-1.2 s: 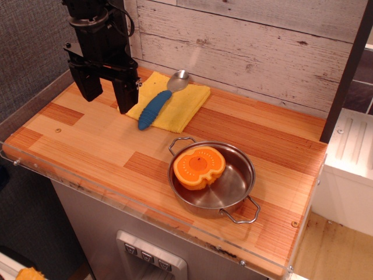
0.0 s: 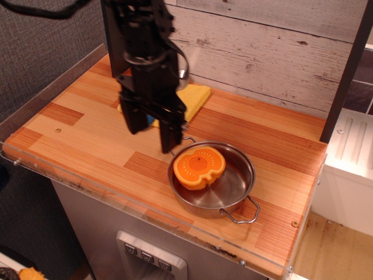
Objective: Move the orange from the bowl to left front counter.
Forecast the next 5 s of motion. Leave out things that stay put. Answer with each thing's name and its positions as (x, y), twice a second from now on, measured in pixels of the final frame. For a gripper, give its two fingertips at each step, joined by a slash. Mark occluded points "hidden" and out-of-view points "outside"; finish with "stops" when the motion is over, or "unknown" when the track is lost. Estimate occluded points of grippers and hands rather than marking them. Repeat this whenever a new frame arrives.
orange toy fruit half: (199, 168) (199, 168) (199, 168) (197, 168) (195, 169) (194, 168) (195, 163) (169, 132) (97, 111) (65, 129) (68, 135)
steel pot with two handles: (212, 179) (212, 179) (211, 179) (209, 180) (203, 182) (199, 180) (200, 174) (199, 178) stops
black robot gripper: (138, 131)/(170, 150) (162, 142)/(193, 168) (175, 153)/(205, 181) (177, 162)/(206, 188) (178, 168)/(206, 193) (178, 170)/(206, 194) (184, 164)/(210, 185) (160, 130)/(189, 150) (87, 111)/(118, 127) (53, 129)/(84, 143) (48, 122)/(80, 135)

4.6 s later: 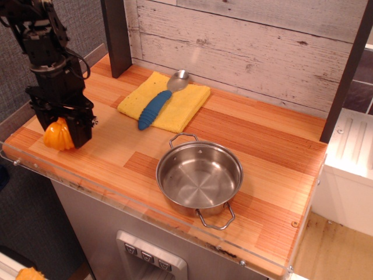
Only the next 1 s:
orange toy fruit half: (64, 132) (69, 135) (74, 139)
black robot gripper: (51, 132)/(82, 145) (47, 120)/(80, 133) (43, 108)/(78, 120)

